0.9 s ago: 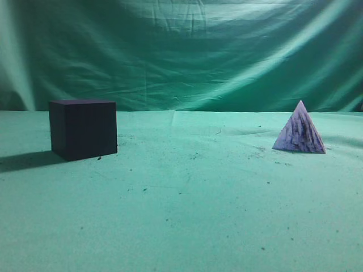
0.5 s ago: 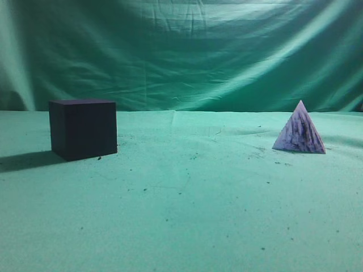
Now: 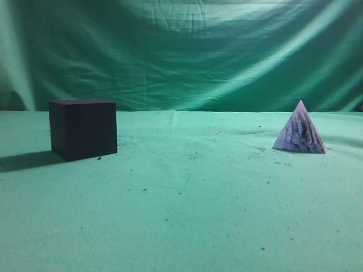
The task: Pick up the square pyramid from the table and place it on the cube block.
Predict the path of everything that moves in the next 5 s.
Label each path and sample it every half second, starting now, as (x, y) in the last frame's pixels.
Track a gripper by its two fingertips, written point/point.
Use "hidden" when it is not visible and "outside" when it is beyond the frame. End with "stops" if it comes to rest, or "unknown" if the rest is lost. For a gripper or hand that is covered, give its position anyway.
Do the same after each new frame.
purple marbled square pyramid: (299, 131) (299, 131) (299, 131) (299, 131) (299, 131) (299, 131) (299, 131) (293, 132) (281, 116) (223, 45) (113, 35)
black two-finger gripper: outside outside outside outside outside outside (276, 139)/(323, 122) (277, 146)/(315, 129) (273, 131)/(302, 117) (212, 55)/(243, 47) (98, 43)/(139, 42)

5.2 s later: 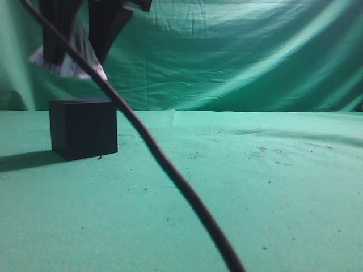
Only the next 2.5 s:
purple marbled square pyramid: (69, 54) (78, 81) stops
black two-finger gripper: (53, 62)/(98, 64) (61, 86)/(105, 84) outside outside outside outside

